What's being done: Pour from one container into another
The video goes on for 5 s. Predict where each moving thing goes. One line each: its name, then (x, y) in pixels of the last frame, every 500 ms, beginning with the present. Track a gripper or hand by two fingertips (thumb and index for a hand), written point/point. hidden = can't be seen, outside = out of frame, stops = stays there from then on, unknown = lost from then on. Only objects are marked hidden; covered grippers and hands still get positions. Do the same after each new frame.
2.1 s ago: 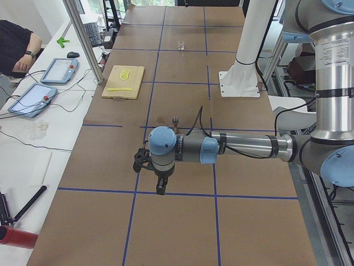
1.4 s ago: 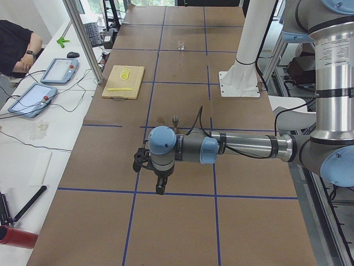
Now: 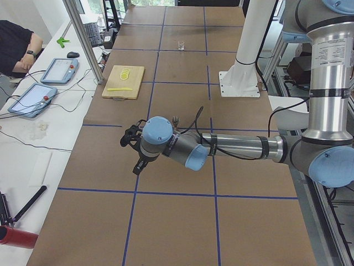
robot's left gripper: (139, 170)/(151, 153) (135, 159)/(148, 144) (138, 148)/(152, 134) (149, 140)/(159, 126) (161, 125)/(168, 112) (163, 122)/(168, 109) (170, 126)/(173, 113) (174, 129)/(176, 116) (174, 132)/(176, 119) (173, 133)/(176, 121) (172, 131)/(174, 122)

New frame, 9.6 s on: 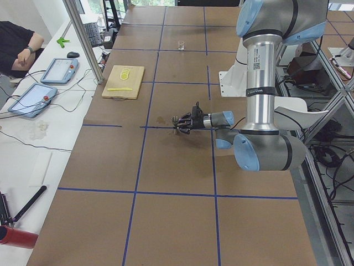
metal jigger: (175, 125) (175, 125) (175, 124) (175, 124) (174, 124) (175, 117) (177, 108) (179, 97) (181, 85) (179, 66) (177, 59)
person's hand with wristwatch: (18, 58)/(20, 64) (18, 58)/(21, 64) (18, 58)/(21, 64) (18, 58)/(21, 64) (18, 58)/(21, 64) (17, 60)/(20, 66) (15, 61)/(17, 67) (12, 61)/(15, 67) (10, 60)/(13, 68) (13, 62)/(13, 69) (13, 62)/(13, 68)
robot's left gripper: (173, 128)/(174, 123) (173, 128)/(174, 123) (173, 128)/(174, 123) (173, 128)/(174, 124) (173, 127)/(174, 124) (173, 121)/(174, 119) (175, 113)/(177, 111) (179, 103)/(181, 102) (178, 87)/(181, 87) (175, 68)/(178, 68) (171, 63)/(174, 62)
robot's right gripper: (179, 6)/(177, 1) (179, 5)/(177, 1) (179, 5)/(177, 1) (179, 5)/(177, 1) (179, 5)/(177, 1) (179, 5)/(177, 1) (179, 5)/(177, 1) (178, 5)/(177, 1) (178, 5)/(176, 0) (175, 4)/outside (171, 3)/outside

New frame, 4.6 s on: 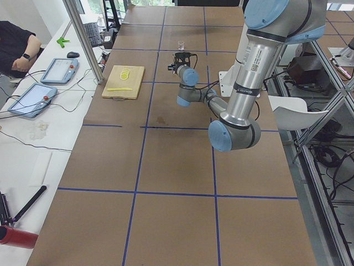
robot's right gripper: (173, 3)/outside (171, 5)/(170, 0) (168, 15)/(169, 10) (171, 27)/(173, 22) (175, 35)/(177, 30) (177, 40)/(179, 35) (179, 43)/(181, 38) (180, 47)/(181, 41) (179, 49)/(181, 43) stops

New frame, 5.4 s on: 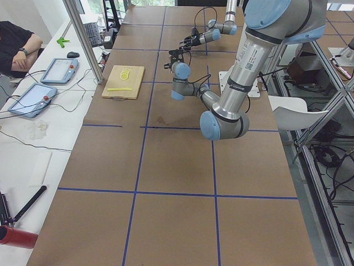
small clear glass cup: (181, 45) (180, 43) (179, 40) (177, 39) (176, 40) (174, 41) (172, 41) (172, 42) stops
person's hand with wristwatch: (12, 60)/(16, 66) (11, 60)/(15, 66) (10, 60)/(13, 66) (9, 59)/(12, 65) (8, 59)/(10, 65) (7, 58)/(9, 64) (6, 57)/(7, 63) (6, 56)/(7, 62) (6, 56)/(8, 62) (7, 57)/(10, 63) (8, 58)/(11, 64)
robot's right gripper: (178, 48)/(179, 44) (178, 47)/(178, 43) (176, 43)/(175, 38) (175, 41)/(173, 36) (174, 43)/(172, 37) (173, 45)/(171, 38) (170, 44)/(168, 37) (169, 46)/(167, 39) (169, 48)/(168, 40) stops

